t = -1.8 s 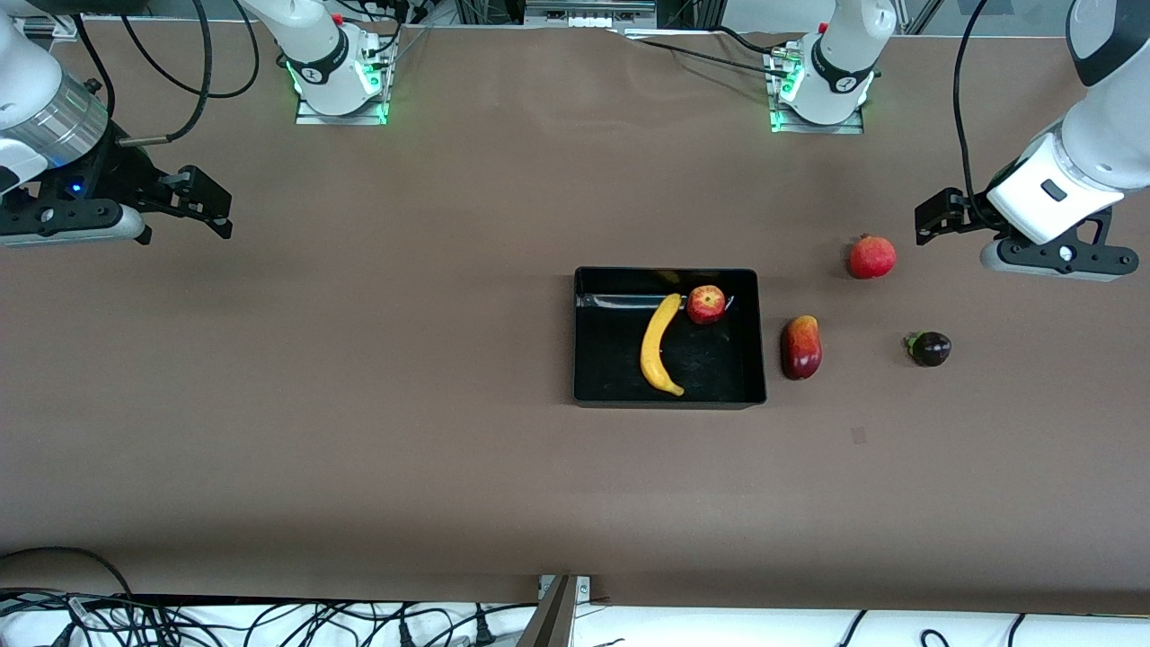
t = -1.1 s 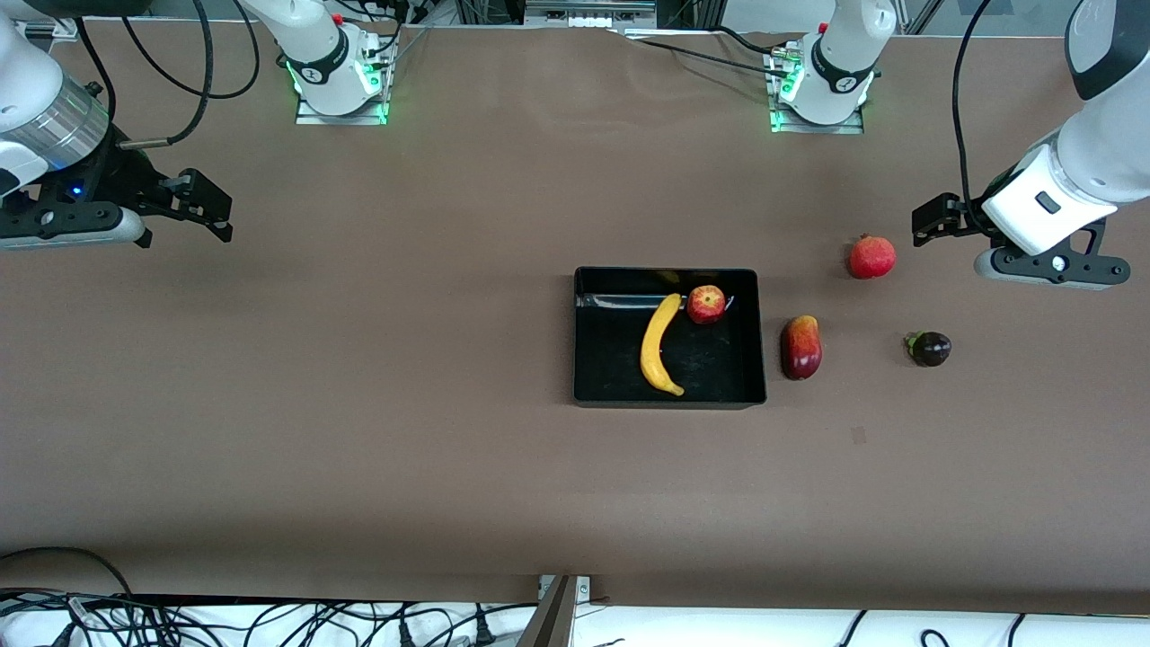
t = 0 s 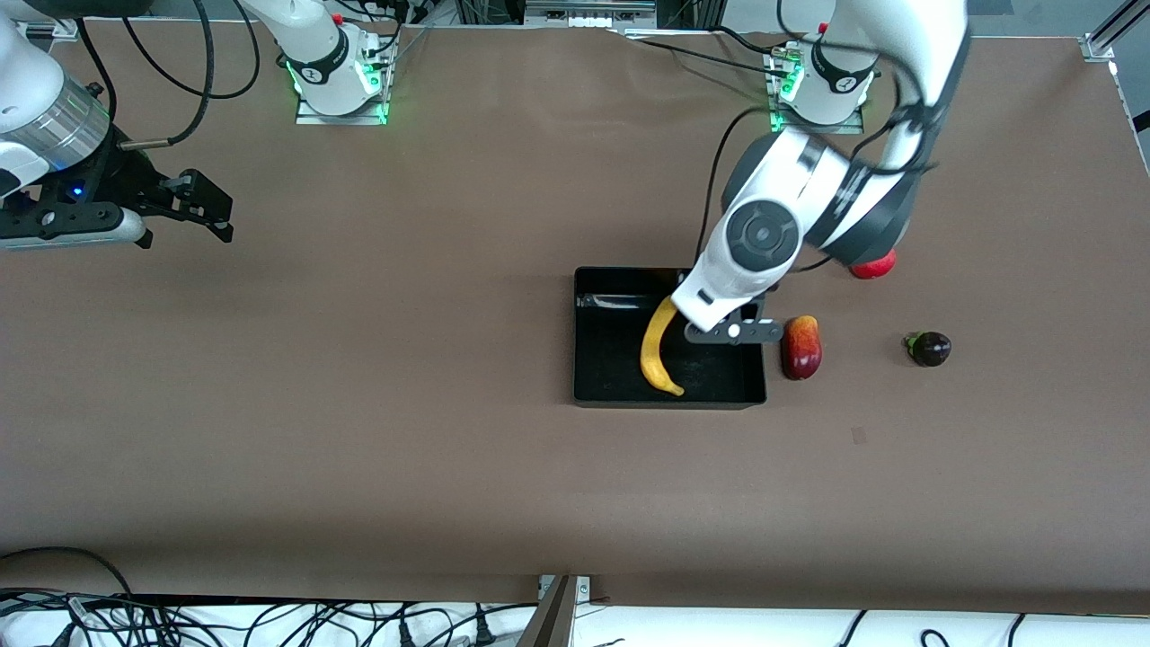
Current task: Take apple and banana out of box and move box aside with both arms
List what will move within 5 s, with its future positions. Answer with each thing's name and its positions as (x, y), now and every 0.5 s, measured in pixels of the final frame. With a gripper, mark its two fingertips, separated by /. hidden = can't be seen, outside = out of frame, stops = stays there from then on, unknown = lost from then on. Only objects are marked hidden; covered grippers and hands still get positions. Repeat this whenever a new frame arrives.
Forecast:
robot's left gripper: (692, 287)/(748, 287) (684, 307)/(733, 306) (684, 302)/(726, 302) (702, 315)/(738, 313) (795, 279)/(834, 278) (800, 281)/(833, 284) (797, 277)/(841, 284) (780, 287)/(836, 300) (662, 320)/(714, 324) (627, 334)/(674, 338) (641, 334)/(666, 337)

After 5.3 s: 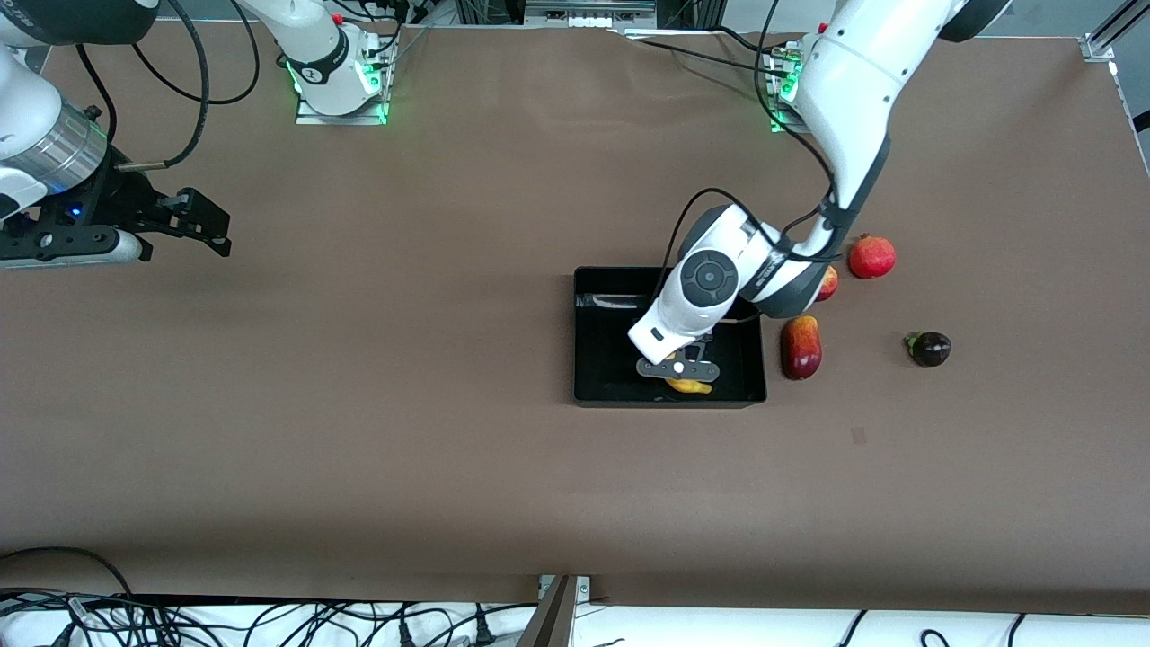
yellow banana: (677, 347) (763, 355) (813, 369) (863, 383) stops
black rectangular box: (668, 338) (668, 338) (668, 338) (668, 338) (668, 338) (668, 338) (641, 352) (550, 369) (429, 368) (337, 336) (314, 336)
robot's left gripper: (656, 341)/(673, 342) (742, 347)/(762, 348) (860, 371)/(878, 378) (854, 370)/(882, 382) (886, 341)/(944, 364) (916, 280)/(988, 290) (951, 251)/(1024, 255) stops
robot's right gripper: (153, 255)/(225, 251) (171, 254)/(243, 248) (287, 295)/(350, 280) (434, 315)/(489, 306) (555, 315)/(603, 319) (572, 316)/(595, 319) (566, 313)/(568, 313) (460, 347)/(461, 346) (324, 354)/(326, 354) (257, 321)/(259, 321) (242, 318)/(243, 318)

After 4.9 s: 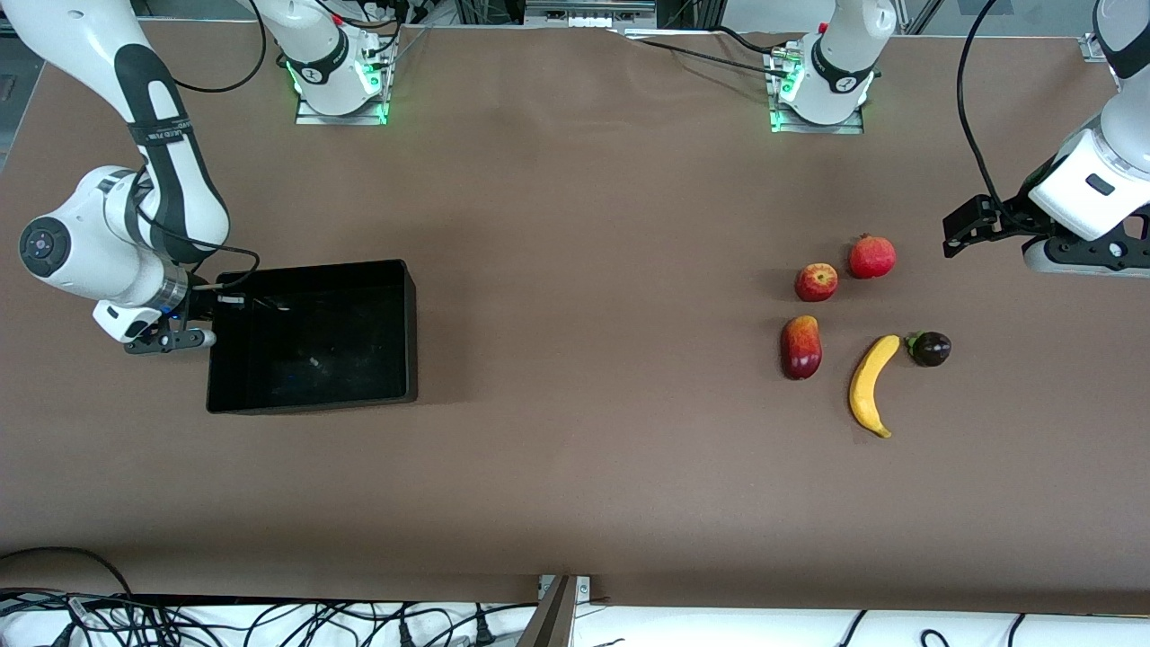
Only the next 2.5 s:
robot's right gripper: (239, 318)/(241, 318) (237, 321)/(248, 320) (186, 338)/(236, 327) (149, 281)/(213, 266) (136, 250)/(203, 236) (162, 234)/(229, 223)

